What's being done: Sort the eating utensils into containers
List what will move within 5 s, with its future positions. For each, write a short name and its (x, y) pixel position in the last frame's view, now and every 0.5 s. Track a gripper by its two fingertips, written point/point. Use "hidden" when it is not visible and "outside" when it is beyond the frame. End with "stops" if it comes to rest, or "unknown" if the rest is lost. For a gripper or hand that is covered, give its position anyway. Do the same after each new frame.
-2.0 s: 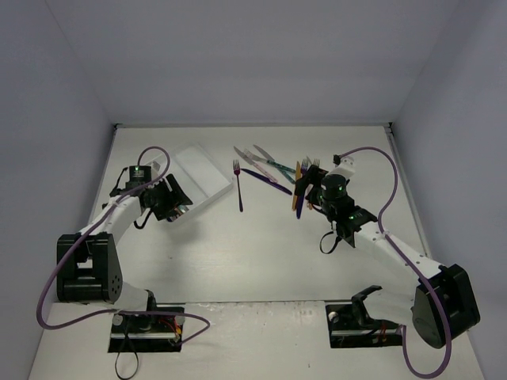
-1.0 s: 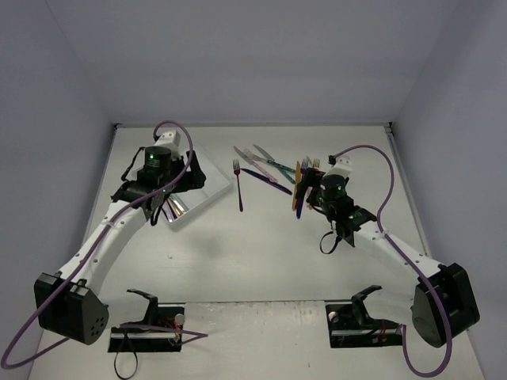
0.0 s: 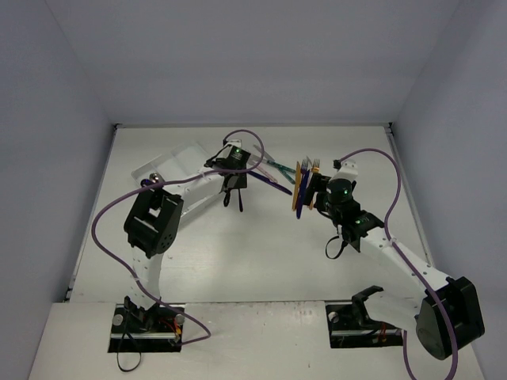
purple metallic fork: (238, 183) (238, 183) (238, 183) (243, 181) (237, 175) (197, 166) (184, 171) (184, 179) stops
robot's left gripper: (230, 184)/(239, 183) (238, 178)/(248, 178) (238, 184)/(246, 184) (241, 181)/(245, 181) (240, 186)/(240, 186) (198, 157)/(198, 157) (184, 171)/(184, 171) (183, 177)/(184, 176) (181, 179)/(189, 174) (154, 147)/(178, 140) (146, 189)/(174, 187)
robot's right gripper: (308, 191)/(328, 195) (310, 192)/(329, 196) (311, 195)/(331, 199) (311, 195)/(330, 199) (312, 194)/(331, 199) (313, 193)/(332, 197) (313, 193)/(333, 197) (314, 193)/(333, 198) (313, 197)/(332, 202) (322, 184)/(330, 187) (315, 178)/(322, 180)

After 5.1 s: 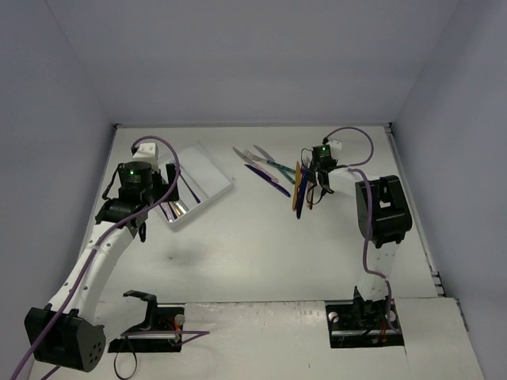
gold fork: (314, 181) (316, 181) (313, 178) (284, 175) (279, 177) (275, 179) (253, 178) (194, 171) (182, 177) (180, 184) (179, 184)
robot's left gripper: (144, 188)/(172, 186) (144, 187)/(172, 186) (176, 181)/(200, 184) (242, 193)/(261, 201) (266, 200)/(278, 206) (273, 204)/(274, 204) (255, 205)/(255, 205) (198, 188)/(198, 188) (193, 191)/(193, 191) (189, 194)/(194, 187) (173, 177)/(186, 167)
robot's right gripper: (314, 178)/(320, 180) (320, 178)/(320, 178) (318, 160)/(318, 160) (282, 171)/(282, 171) (275, 171)/(275, 171) (275, 171)/(275, 171) (270, 169)/(280, 171) (288, 165)/(311, 170) (300, 169)/(323, 176) (301, 170)/(325, 177) (305, 176)/(328, 182)

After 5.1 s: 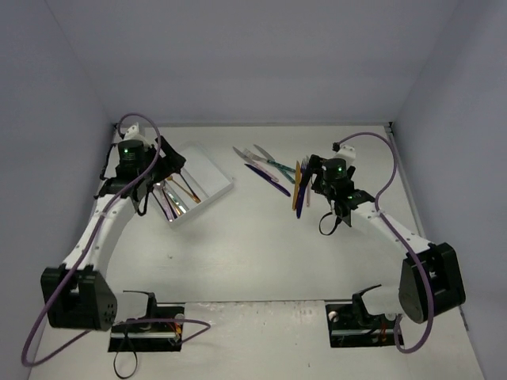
pink-handled fork: (309, 182) (309, 182) (309, 182) (311, 183) (303, 180) (276, 171) (261, 171) (257, 169) (244, 171) (213, 173) (181, 173)
robot's left gripper: (166, 170)/(182, 160) (144, 193)/(165, 189) (142, 194)/(164, 190) (143, 194)/(165, 190) (154, 192)/(174, 190) (218, 191)/(236, 194) (249, 189)/(266, 193) (256, 188)/(261, 189) (249, 189)/(251, 189) (198, 190)/(200, 189) (184, 182)/(185, 181)
robot's right gripper: (307, 177)/(328, 183) (312, 181)/(321, 183) (310, 175)/(316, 176) (312, 179)/(313, 179) (314, 175)/(314, 175) (279, 163)/(279, 163) (259, 169)/(259, 169) (256, 169)/(256, 169) (253, 171)/(261, 171) (292, 168)/(308, 172) (306, 175)/(323, 180)

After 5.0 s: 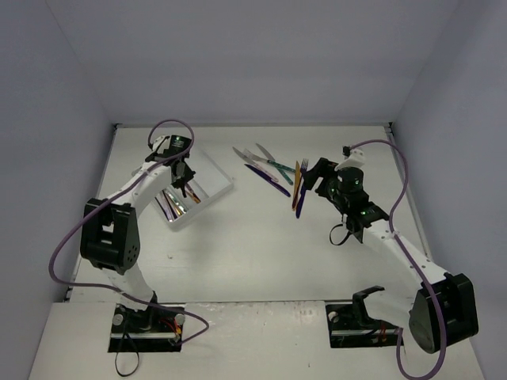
pink-handled fork: (181, 173) (181, 178) (181, 183) stops
dark blue fork: (300, 183) (300, 183) (300, 183) (300, 183) (300, 183) (300, 183) (299, 183) (298, 182) (298, 181) (296, 172) (281, 172)
robot's left gripper: (184, 182)/(185, 181) (186, 190)/(188, 190) (184, 191)/(190, 186) (160, 167)/(178, 158) (134, 192)/(162, 187) (133, 192)/(162, 188) (133, 192)/(162, 188) (134, 192)/(163, 188) (136, 192)/(165, 188) (158, 187)/(185, 186) (224, 190)/(245, 193)
robot's right gripper: (306, 175)/(323, 180) (309, 176)/(326, 181) (308, 177)/(325, 182) (303, 177)/(320, 180) (303, 174)/(309, 175) (303, 176)/(307, 176) (299, 173)/(302, 174) (302, 175)/(304, 175) (303, 174)/(303, 174) (301, 166)/(301, 166) (273, 168)/(273, 168)

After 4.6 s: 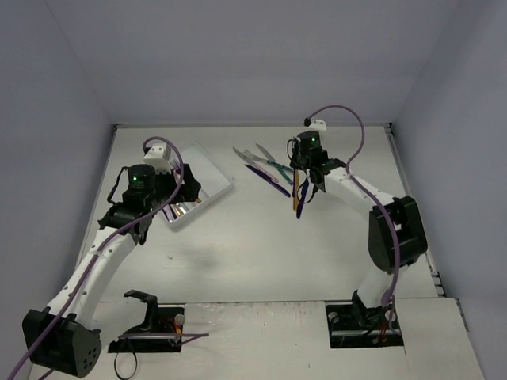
dark blue fork: (295, 166) (276, 174) (262, 180) (261, 179) (244, 181) (198, 173) (183, 173) (187, 179) stops
robot's left gripper: (173, 185)/(199, 185) (232, 193)/(252, 195) (255, 202)/(266, 202) (263, 201)/(263, 201) (247, 201)/(247, 201) (198, 185)/(198, 185) (189, 187)/(190, 186) (183, 191)/(192, 181) (137, 175)/(163, 164) (130, 190)/(158, 180) (132, 191)/(160, 182)
robot's right gripper: (295, 158)/(295, 158) (267, 174)/(267, 174) (262, 172)/(262, 172) (261, 172)/(261, 172) (258, 171)/(278, 173) (294, 168)/(317, 172) (300, 173)/(324, 178) (299, 173)/(323, 177) (287, 158)/(304, 153) (282, 164)/(292, 158) (275, 165)/(283, 159)

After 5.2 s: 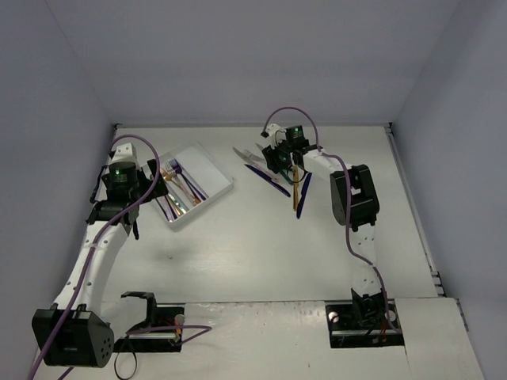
green-handled fork: (270, 161) (271, 161) (273, 159) (274, 150) (269, 149) (264, 164) (259, 168) (249, 168) (213, 172) (182, 175) (182, 179)
robot's left gripper: (132, 192)/(160, 183) (133, 192)/(160, 183) (134, 192)/(161, 183) (140, 190)/(167, 182) (205, 186)/(227, 187) (240, 188)/(259, 190) (256, 191)/(262, 191) (253, 192)/(254, 192) (213, 189)/(213, 189) (192, 188)/(192, 188) (193, 190)/(194, 189)
robot's right gripper: (269, 167)/(276, 160) (266, 163)/(270, 160) (269, 161)/(270, 160) (274, 147)/(276, 146) (263, 150)/(264, 150) (262, 165)/(264, 165) (258, 167)/(259, 168) (253, 167)/(263, 168) (277, 162)/(299, 166) (290, 170)/(312, 174) (294, 170)/(316, 174)

